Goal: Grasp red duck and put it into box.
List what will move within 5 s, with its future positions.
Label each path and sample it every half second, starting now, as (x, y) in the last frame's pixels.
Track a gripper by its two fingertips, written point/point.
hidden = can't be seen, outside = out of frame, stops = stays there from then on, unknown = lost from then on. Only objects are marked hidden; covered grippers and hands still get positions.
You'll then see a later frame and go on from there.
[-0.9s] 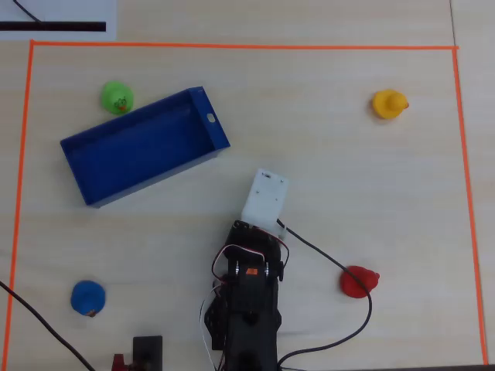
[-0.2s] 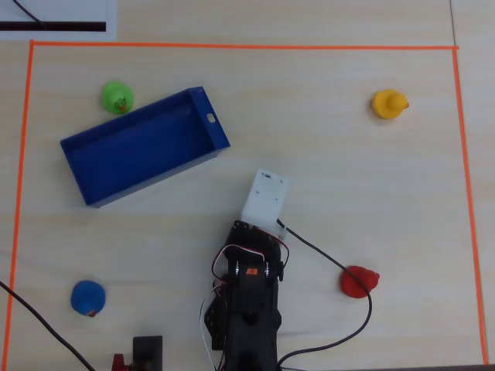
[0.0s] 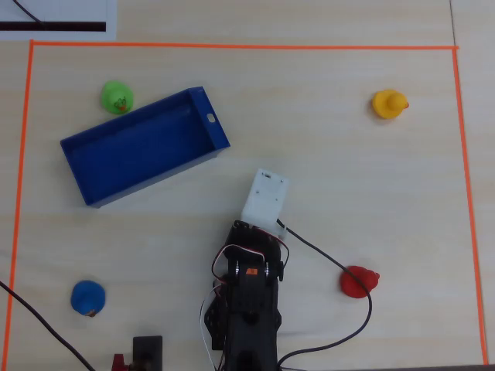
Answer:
black robot gripper: (249, 234)/(254, 238) (249, 234)/(254, 238) (249, 234)/(254, 238) (253, 232)/(259, 236) (295, 198)/(307, 225) (362, 189)/(379, 237) (395, 241)/(407, 286) (373, 263)/(385, 304) (357, 267)/(367, 304) (356, 269)/(364, 296) (373, 269)/(380, 293)

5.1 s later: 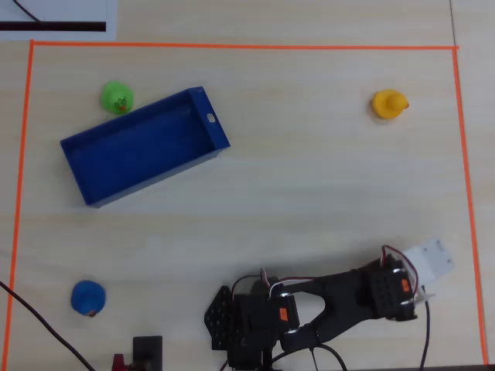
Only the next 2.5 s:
red duck: hidden (228, 159) (191, 148) hidden (157, 149) (157, 149)
black robot gripper: (377, 269)/(384, 293) (263, 185)/(279, 201) (179, 141)/(200, 154) (141, 132)/(182, 154) (229, 157)/(249, 187) (252, 206)/(260, 220)

